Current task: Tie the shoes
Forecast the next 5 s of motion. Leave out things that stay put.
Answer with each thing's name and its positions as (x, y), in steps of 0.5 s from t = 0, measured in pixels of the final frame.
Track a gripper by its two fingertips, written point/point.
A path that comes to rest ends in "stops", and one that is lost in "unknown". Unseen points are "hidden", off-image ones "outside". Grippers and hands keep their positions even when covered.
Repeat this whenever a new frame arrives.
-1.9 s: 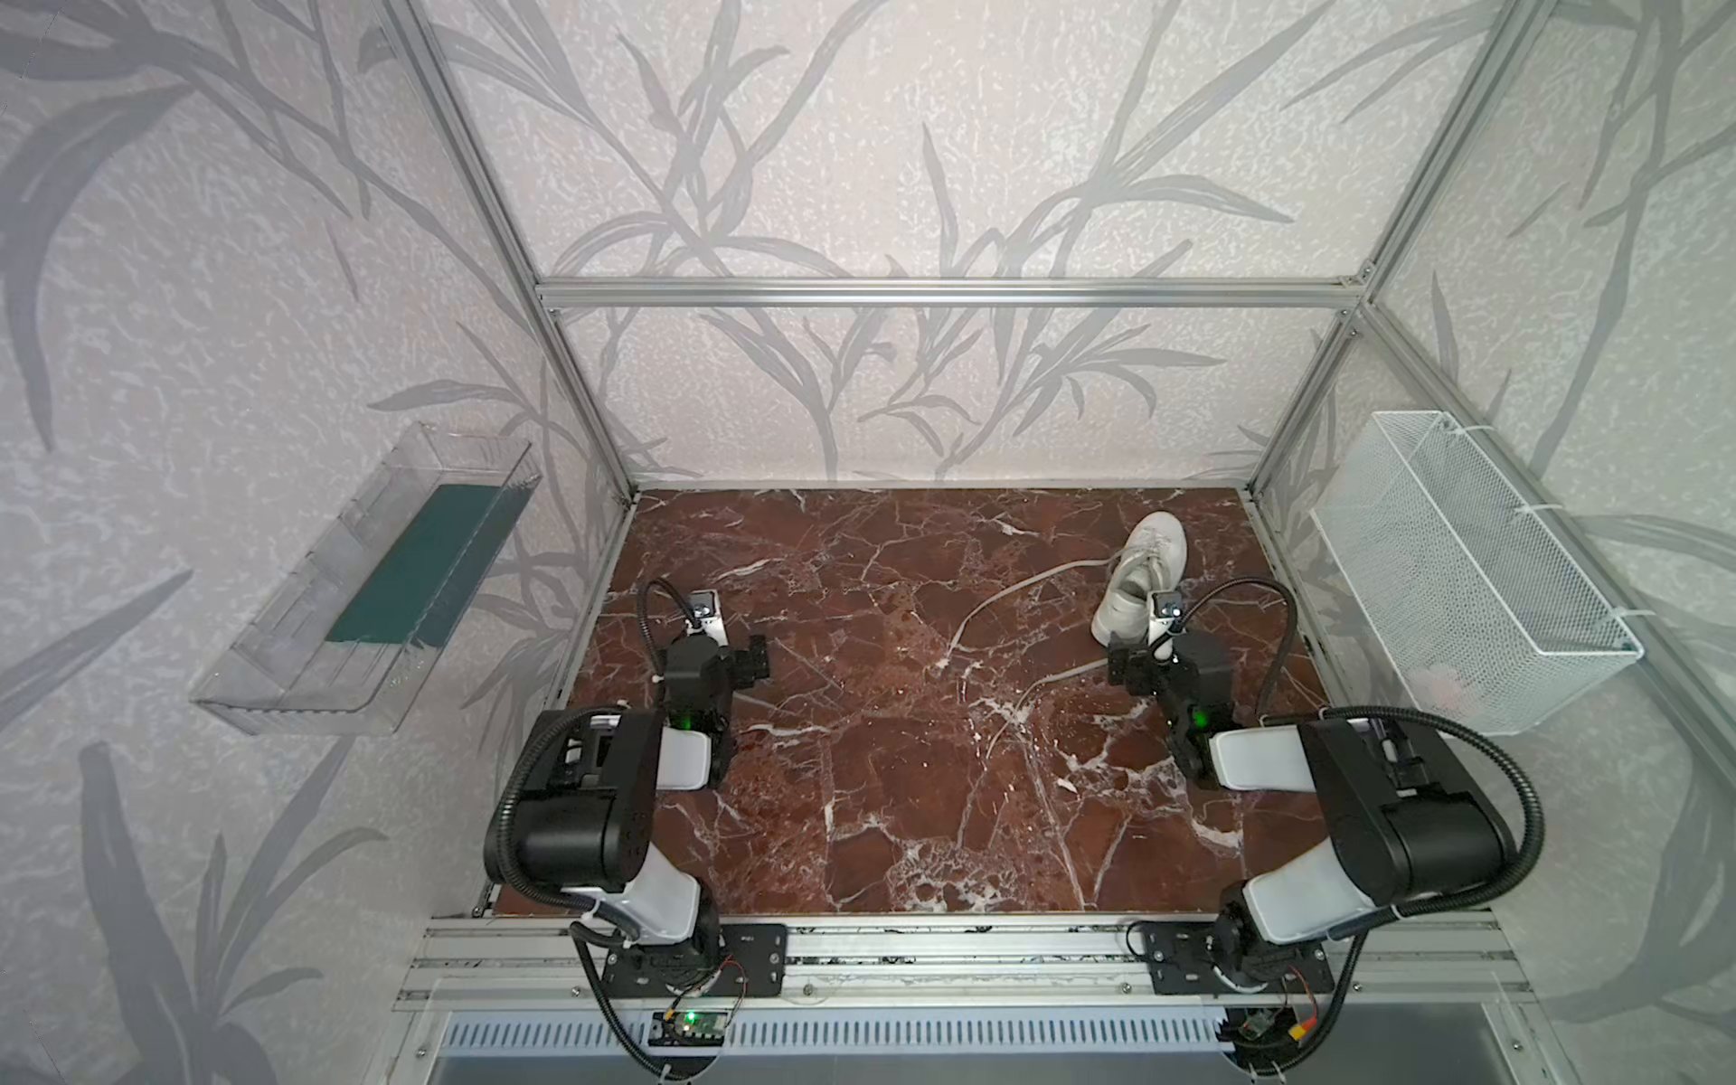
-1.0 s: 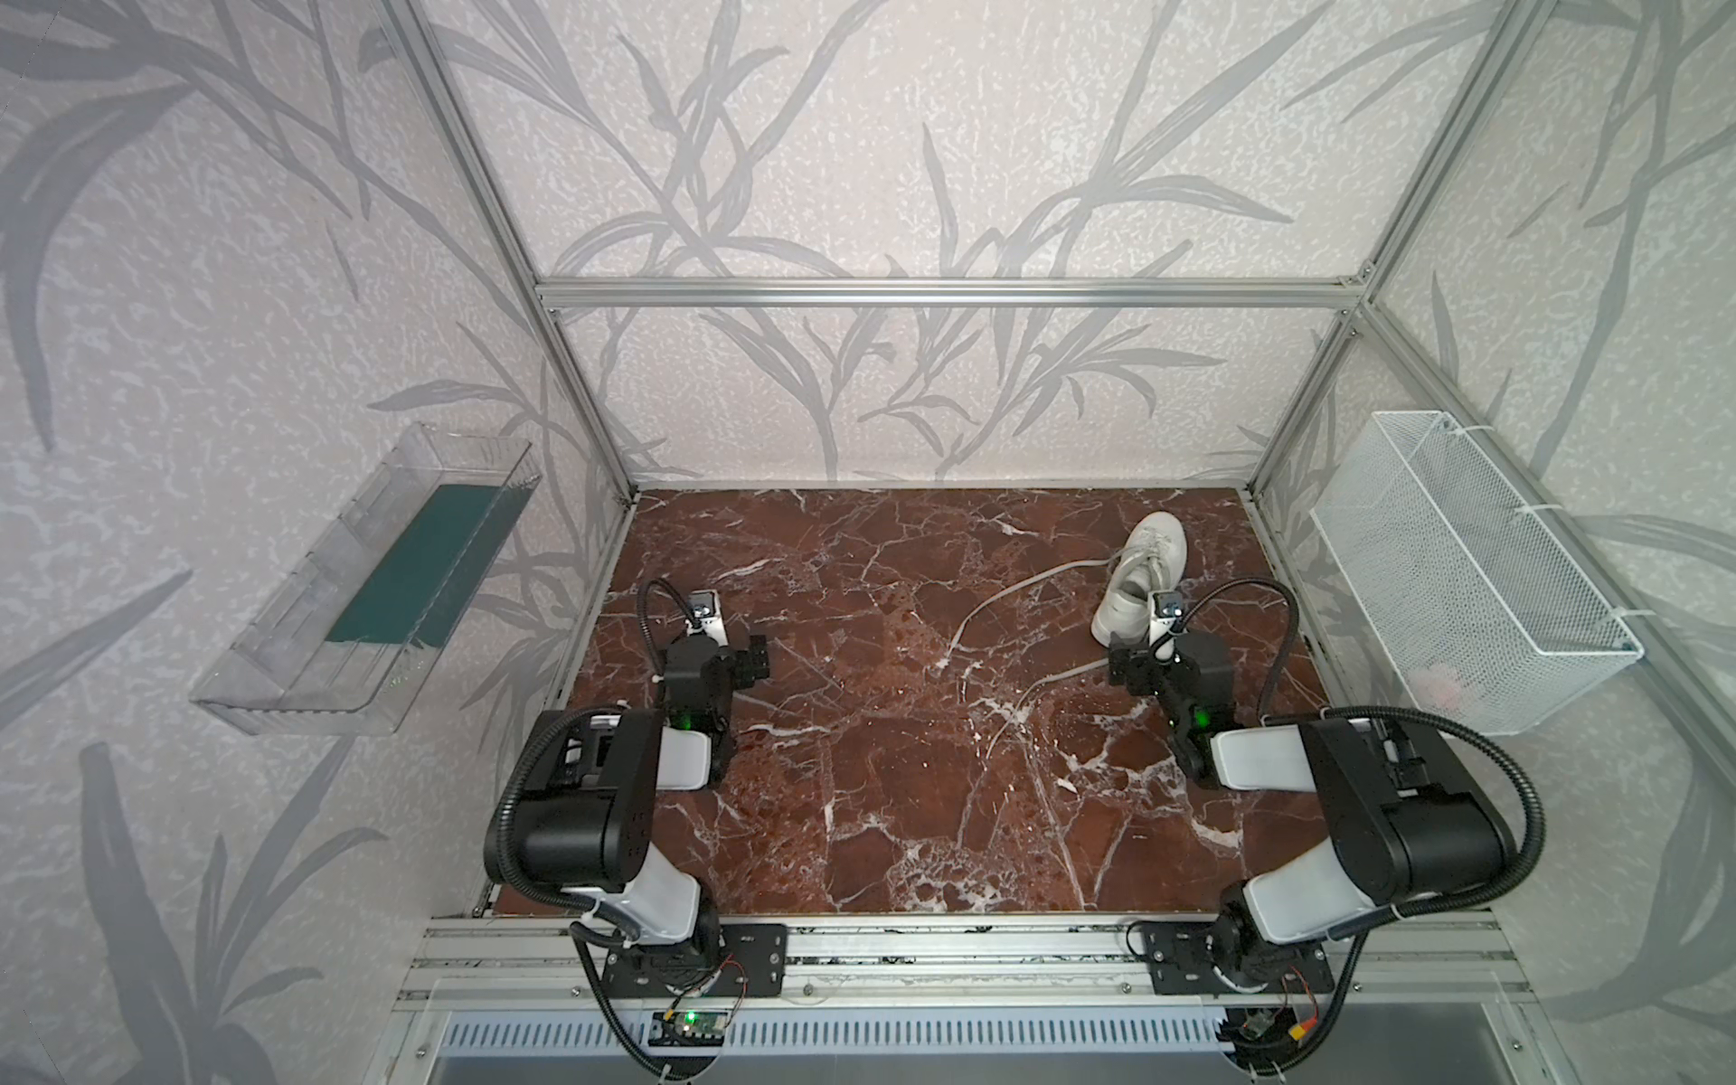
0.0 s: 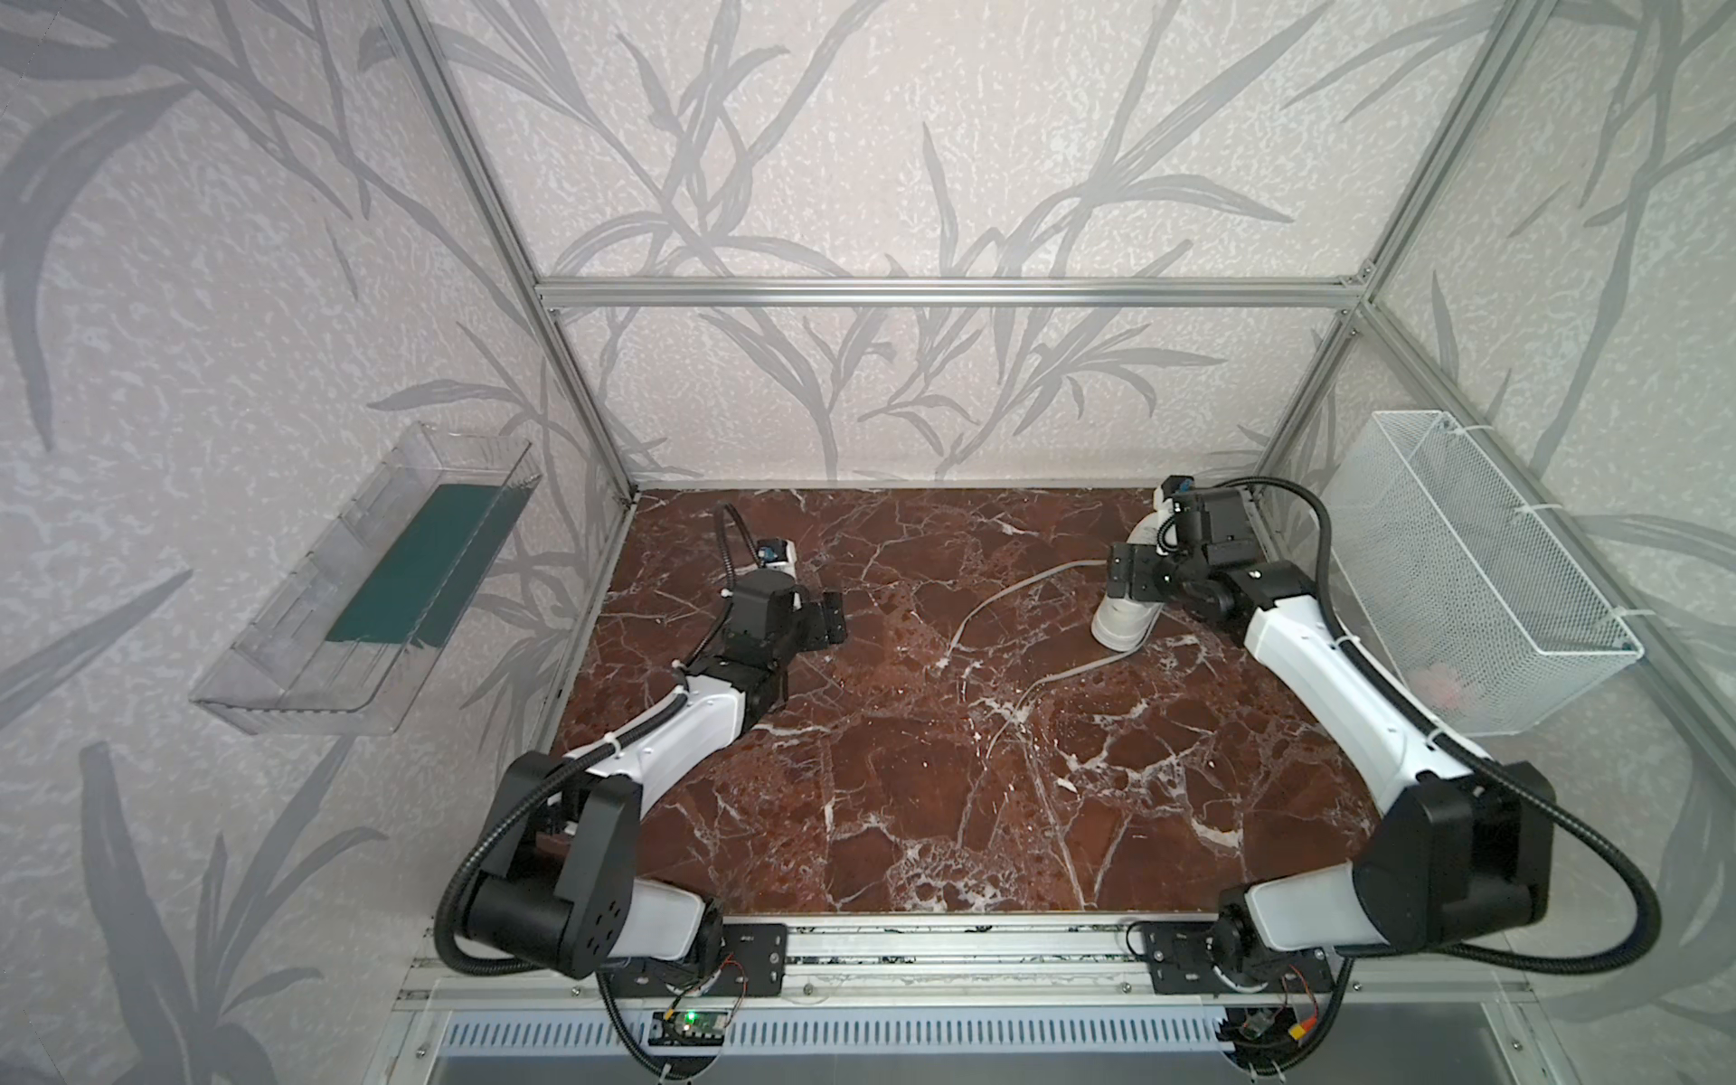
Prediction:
white sneaker: (1139, 580) (1139, 580) (1139, 580) (1124, 582) (1050, 591) (974, 629) (955, 656) stops
white shoelace: (1061, 675) (1061, 675) (1061, 675) (1062, 674) (1069, 667) (1044, 670) (1025, 670) stops
white shoelace: (1015, 594) (1015, 594) (1015, 594) (1008, 594) (974, 594) (917, 616) (903, 627) stops
robot's left gripper: (784, 603)/(841, 598) (822, 606)/(877, 605) (821, 609)/(876, 610) (817, 609)/(873, 609) (813, 608)/(870, 609) (804, 606)/(863, 608) (801, 612)/(861, 614) (802, 620)/(861, 623) (806, 632)/(864, 635) stops
robot's right gripper: (1112, 564)/(1177, 568) (1100, 565)/(1139, 566) (1104, 579)/(1132, 581) (1096, 585)/(1099, 586) (1020, 606)/(1022, 606) (955, 660)/(957, 660) (935, 687)/(937, 687) (926, 680)/(950, 683) (1003, 674)/(1032, 680) (1009, 708)/(1029, 711) (1011, 717)/(1020, 719)

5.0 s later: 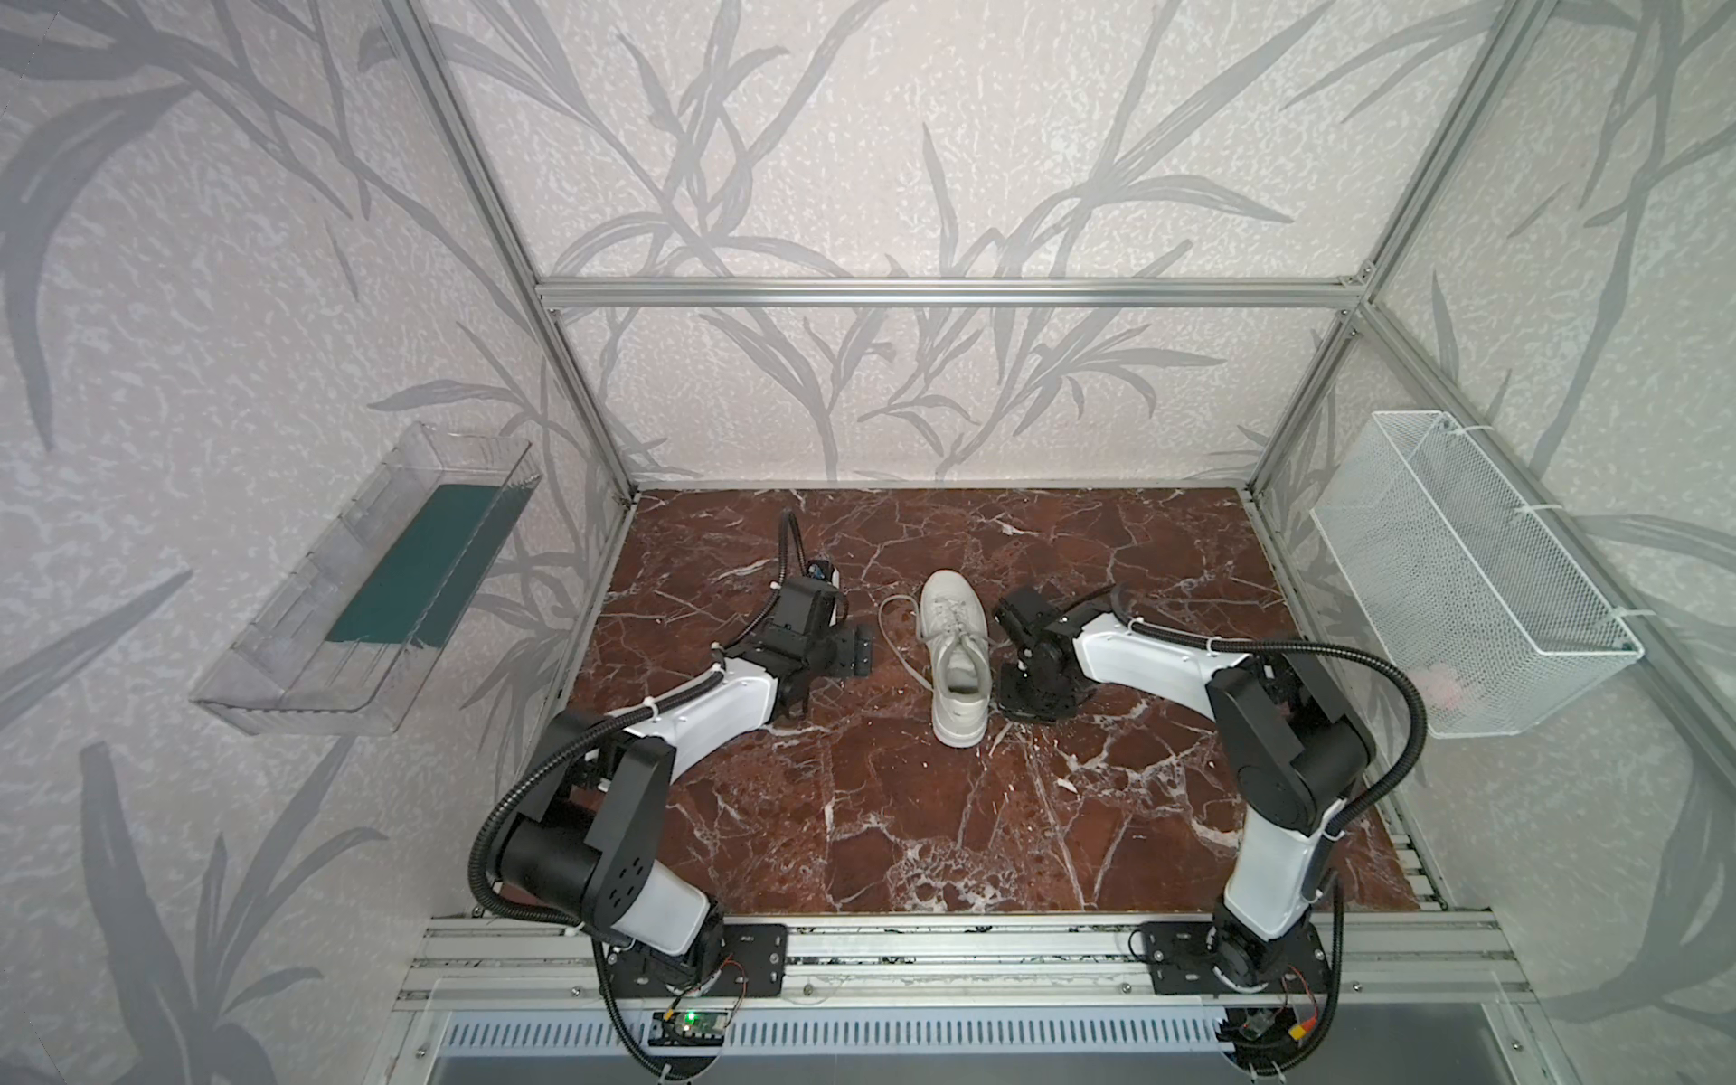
white shoelace: (1020, 665) (1020, 654) (1012, 597) (903, 549) (864, 572) (858, 584) (855, 586) (851, 588) (846, 589) (846, 612) (846, 613)
robot's left gripper: (811, 636)/(868, 639) (819, 634)/(874, 637) (804, 636)/(859, 636) (753, 666)/(810, 656) (743, 678)/(802, 667) (744, 679)/(803, 667) (752, 675)/(812, 663) (754, 670)/(813, 659) (757, 673)/(815, 660) (759, 646)/(807, 636) (829, 635)/(870, 637)
robot's right gripper: (1011, 717)/(1020, 719) (1049, 689)/(1050, 689) (1015, 530)/(1015, 530) (847, 490)/(847, 490) (796, 545)/(796, 545) (782, 557)/(805, 570) (799, 554)/(836, 572) (778, 563)/(809, 585) (753, 525)/(768, 551) (771, 542)/(789, 567) (954, 499)/(977, 525)

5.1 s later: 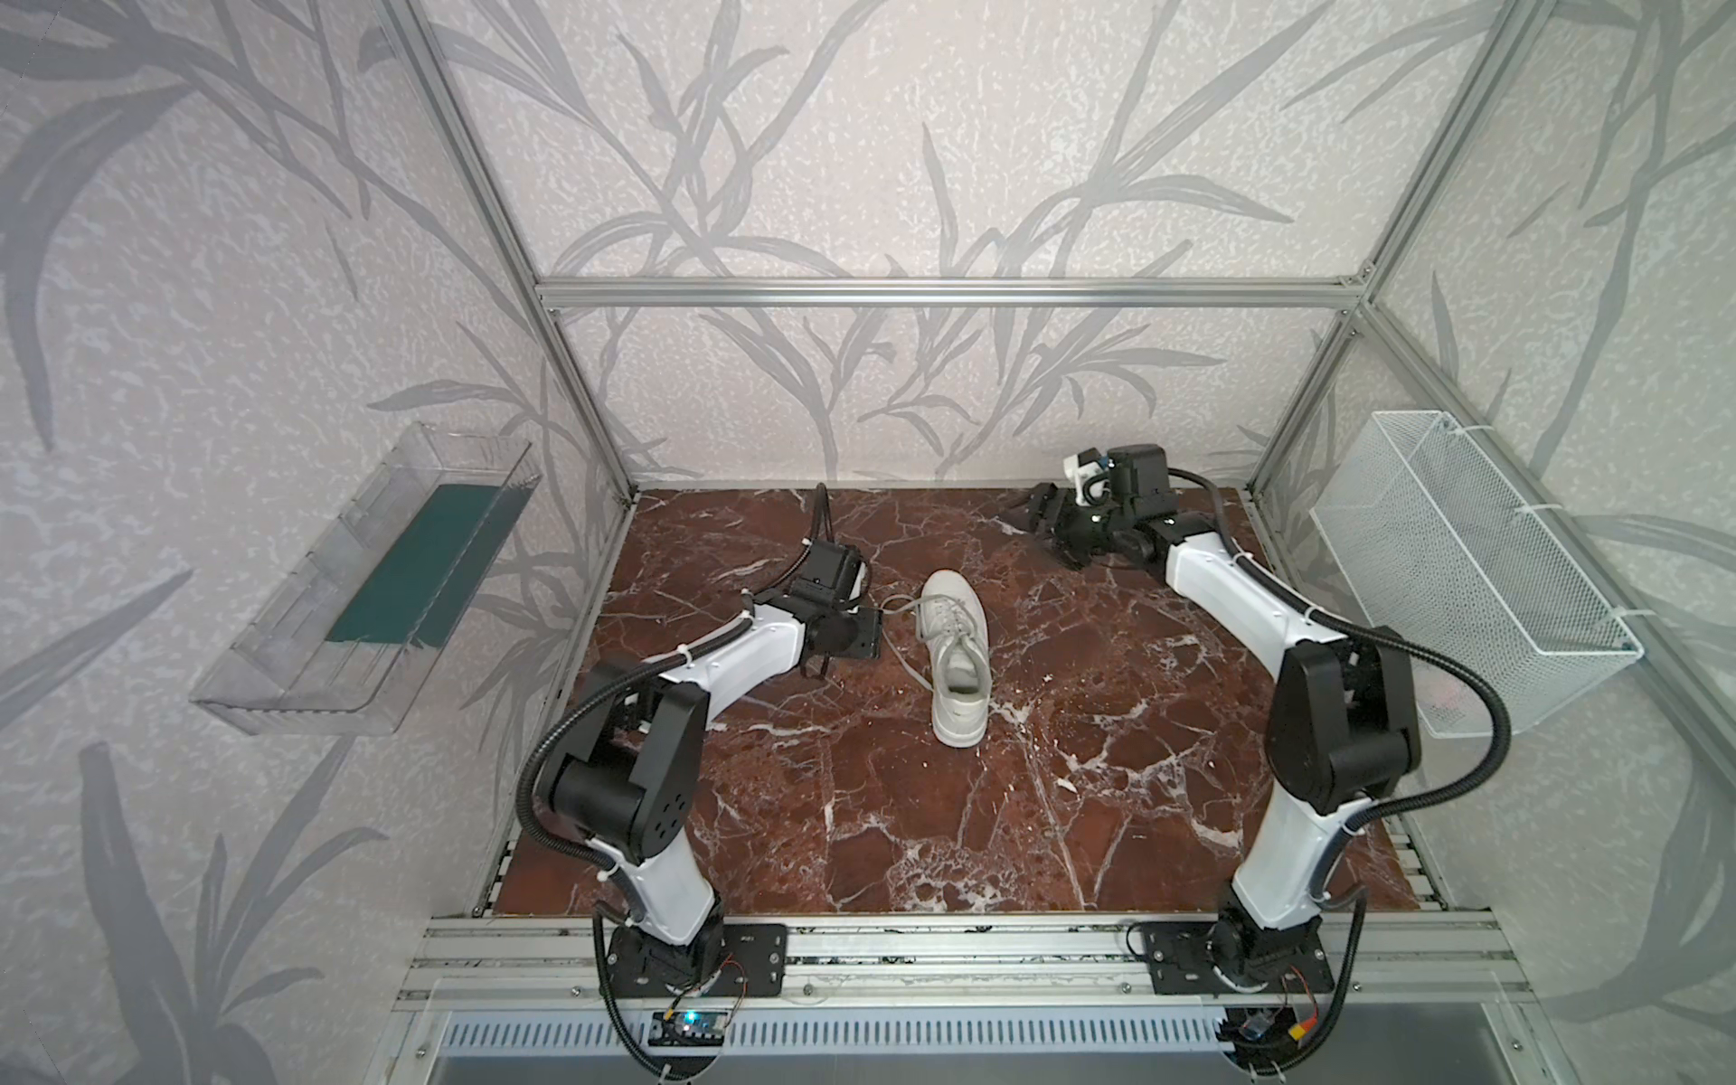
white shoelace: (903, 627) (903, 627) (903, 627) (903, 626) (903, 624) (931, 602) (965, 574) (996, 596) (1023, 641) stops
robot's left gripper: (844, 633)/(881, 636) (879, 634)/(907, 638) (877, 645)/(902, 648) (883, 648)/(885, 649) (872, 652)/(872, 652) (878, 604)/(878, 604) (956, 521)/(956, 521) (1055, 550)/(1055, 550) (1063, 616)/(1086, 622) (1054, 597)/(1081, 604) (975, 536)/(1003, 540)
robot's right gripper: (1000, 515)/(1027, 540) (1042, 534)/(1076, 556) (1058, 543)/(1092, 565) (1063, 547)/(1097, 569) (1065, 557)/(1101, 579) (1069, 557)/(1105, 579) (1078, 558)/(1116, 579) (1111, 558)/(1150, 581) (1117, 565)/(1156, 589) (1125, 587)/(1168, 610) (1097, 662)/(1134, 669)

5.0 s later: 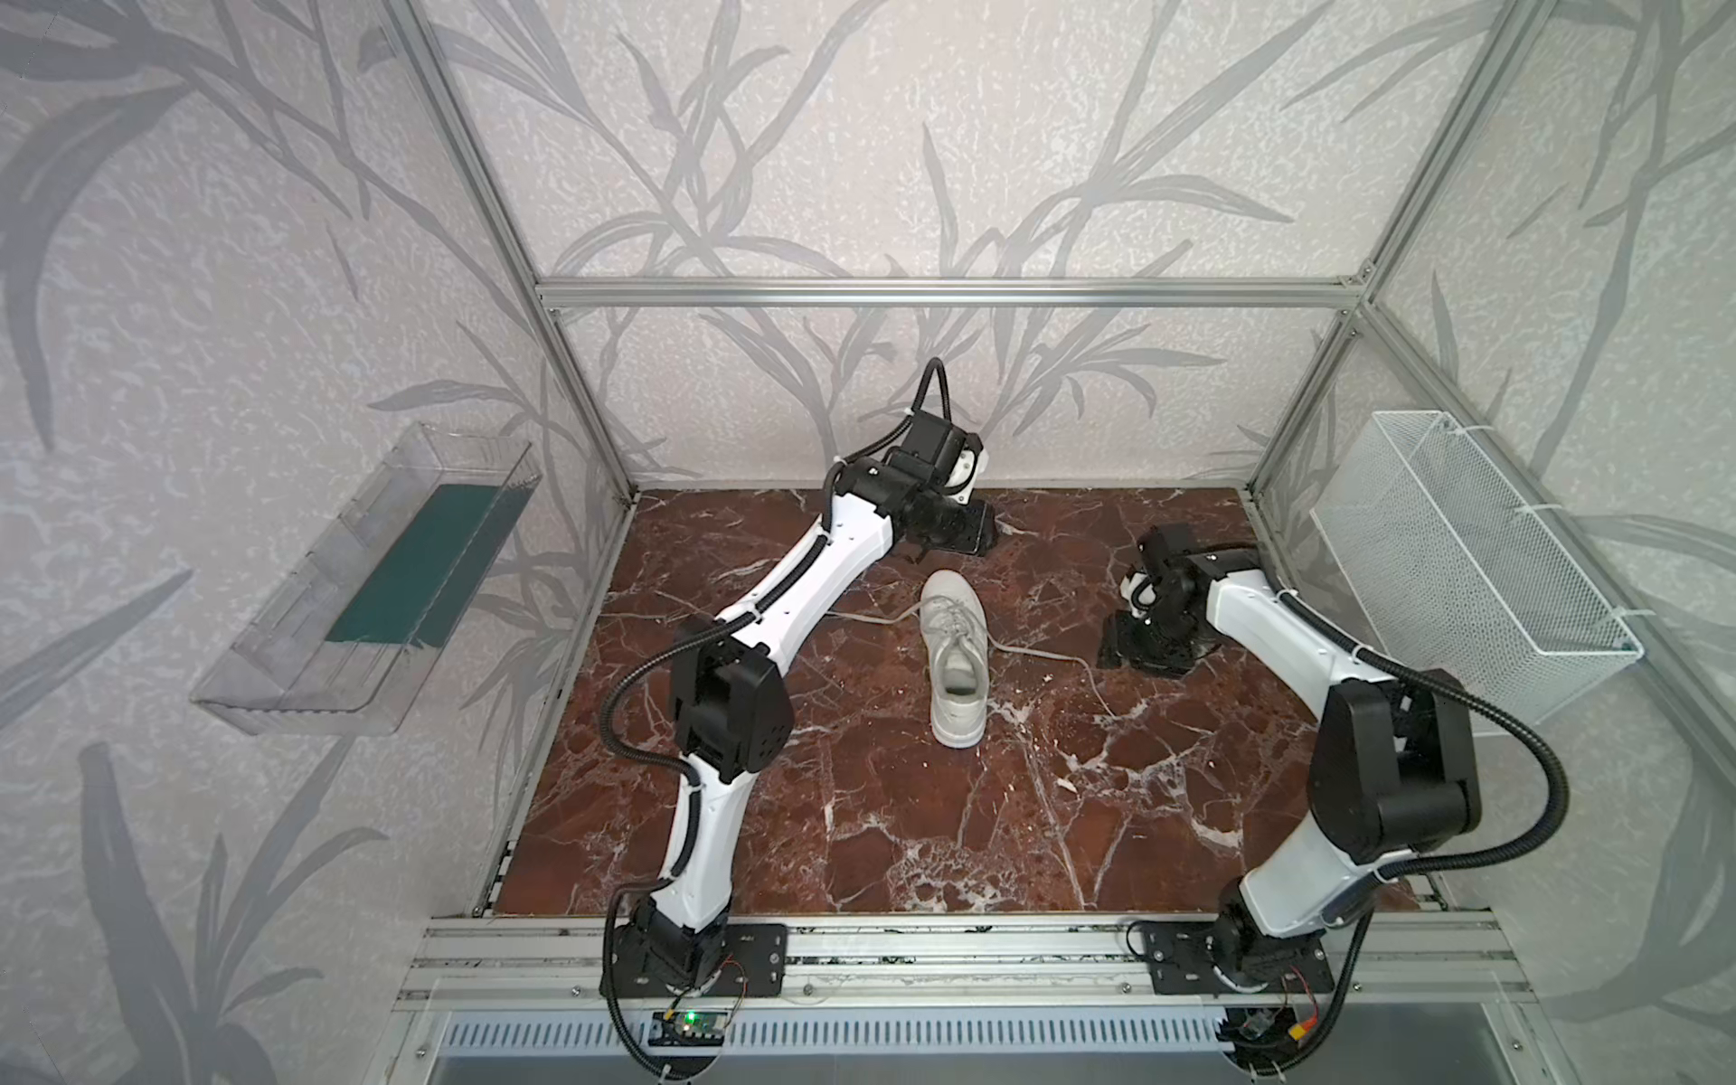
white shoelace: (1028, 651) (1028, 651) (1028, 651) (1022, 649) (1016, 646) (1003, 641) (987, 634) (976, 629) stops
robot's left gripper: (971, 537)/(998, 541) (942, 568)/(969, 571) (943, 564)/(970, 566) (943, 566)/(968, 568) (936, 584)/(961, 586) (935, 595)/(957, 596) (936, 600)/(956, 601) (939, 606)/(956, 606) (942, 610)/(957, 610) (945, 614)/(958, 614) (948, 622)/(960, 622)
robot's right gripper: (1097, 665)/(1132, 672) (1099, 694)/(1119, 697) (1096, 704)/(1108, 706) (1091, 705)/(1091, 705) (1032, 652)/(1032, 653) (984, 630)/(984, 631) (970, 617)/(970, 617) stops

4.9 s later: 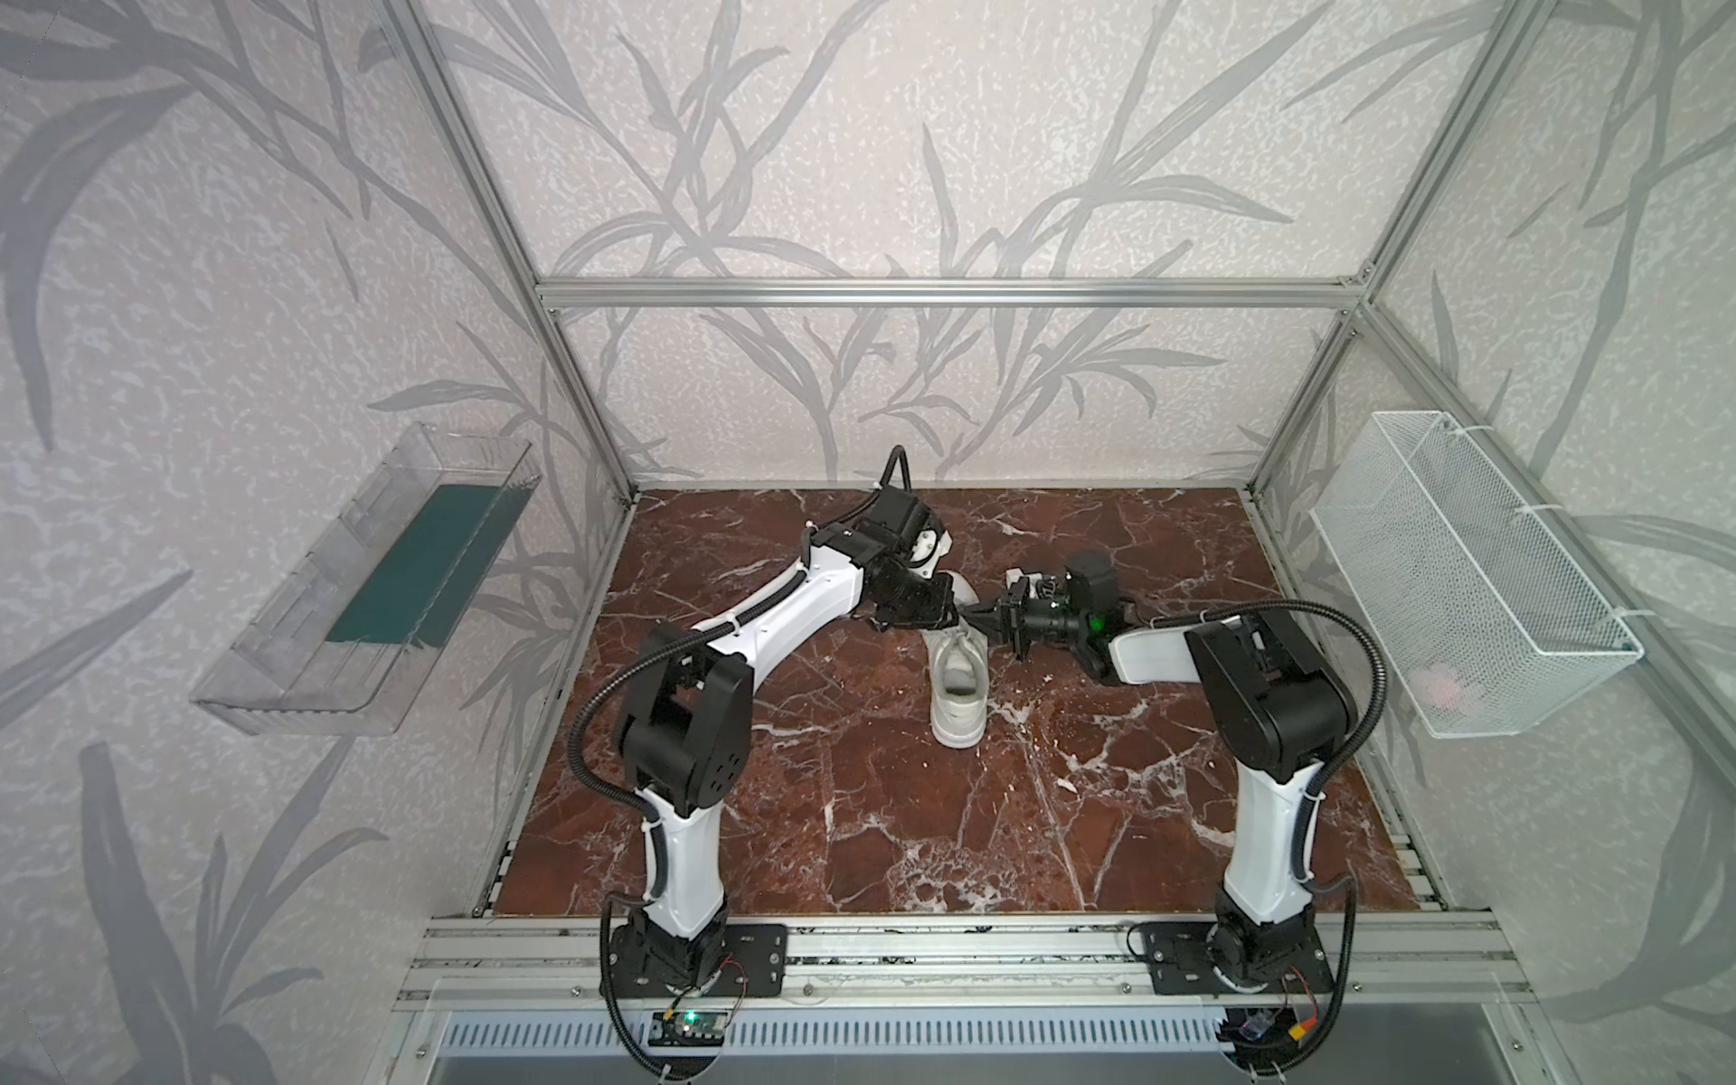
white shoelace: (971, 629) (971, 629) (971, 629) (969, 627) (966, 612) (966, 573) (966, 560) (966, 564) (972, 571) stops
robot's left gripper: (947, 621)/(960, 621) (952, 624)/(960, 624) (957, 623)/(957, 623) (952, 624)/(952, 624) (953, 599)/(953, 599) (969, 540)/(969, 540) (976, 525)/(976, 525) (968, 527)/(971, 527) (909, 530)/(936, 531) (845, 600)/(874, 604) (832, 607)/(862, 609)
robot's right gripper: (956, 615)/(956, 615) (956, 613)/(956, 613) (956, 617)/(956, 617) (967, 616)/(967, 626) (986, 606)/(987, 624) (994, 574)/(1007, 584) (963, 559)/(980, 559) (965, 551)/(966, 551) (977, 555)/(977, 555) stops

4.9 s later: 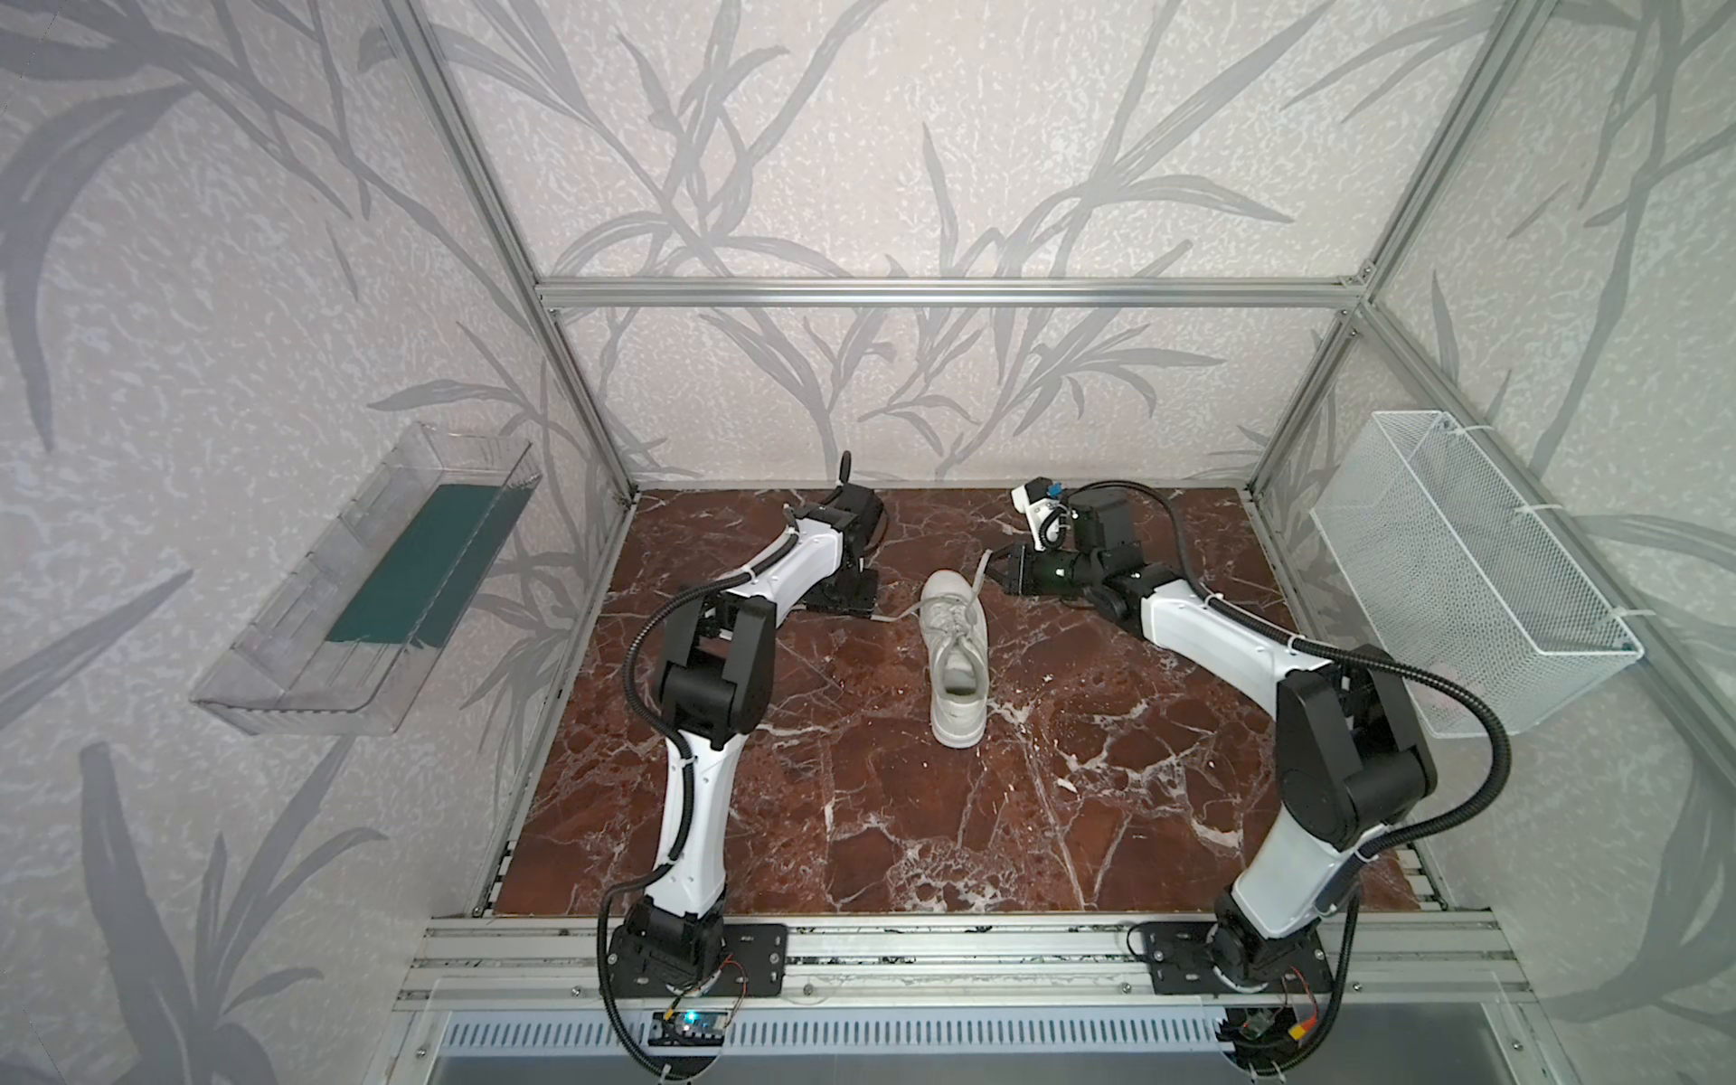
white shoelace: (846, 613) (846, 613) (846, 613) (846, 613) (846, 613) (846, 613) (846, 613) (846, 613) (858, 599) (868, 578) (869, 569)
white shoelace: (976, 578) (978, 578) (979, 578) (979, 578) (979, 578) (979, 578) (979, 578) (979, 578) (991, 570) (1018, 569) (1054, 579)
robot's left gripper: (832, 610)/(862, 613) (838, 612)/(866, 614) (848, 613)/(858, 613) (847, 612)/(859, 613) (859, 597)/(883, 598) (859, 604)/(882, 606) (863, 610)/(878, 612) (870, 608)/(874, 609) (869, 603)/(869, 603) (845, 542)/(845, 542) (816, 537)/(816, 537)
robot's right gripper: (980, 564)/(980, 564) (981, 567)/(981, 567) (983, 562)/(983, 562) (983, 561)/(983, 561) (983, 561)/(983, 561) (983, 561)/(983, 561) (983, 561)/(983, 561) (984, 565)/(984, 565) (987, 565)/(987, 565) (1046, 538)/(1046, 538) (1131, 554)/(1131, 554)

